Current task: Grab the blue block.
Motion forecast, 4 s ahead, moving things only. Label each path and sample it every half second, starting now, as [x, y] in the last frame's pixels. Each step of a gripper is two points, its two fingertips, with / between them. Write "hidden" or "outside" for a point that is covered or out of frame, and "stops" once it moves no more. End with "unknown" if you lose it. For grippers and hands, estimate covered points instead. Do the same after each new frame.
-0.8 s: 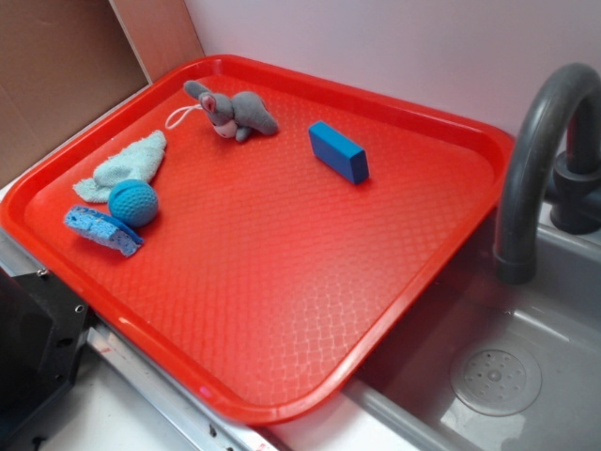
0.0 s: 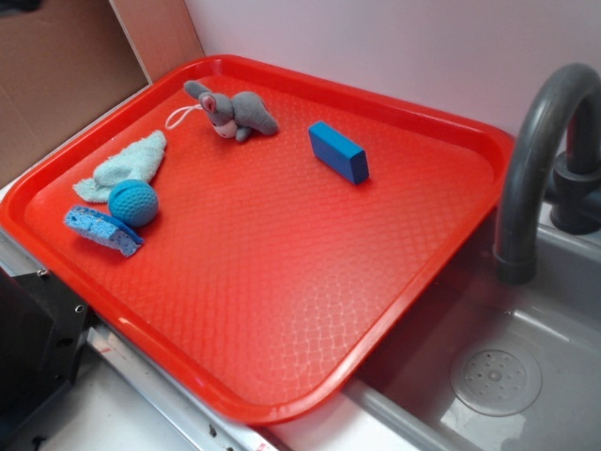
blue rectangular block: [338, 152] [338, 152] [338, 152] [338, 152] [338, 152] [346, 151] [340, 139] [285, 97] [206, 38]
robot's right gripper: outside/[23, 26] [86, 55]/[163, 19] [197, 102]/[258, 53] [261, 129]/[315, 84] [293, 159]/[344, 121] [302, 158]/[343, 130] [312, 156]/[339, 137] [256, 101]/[289, 82] [150, 25]/[187, 9]

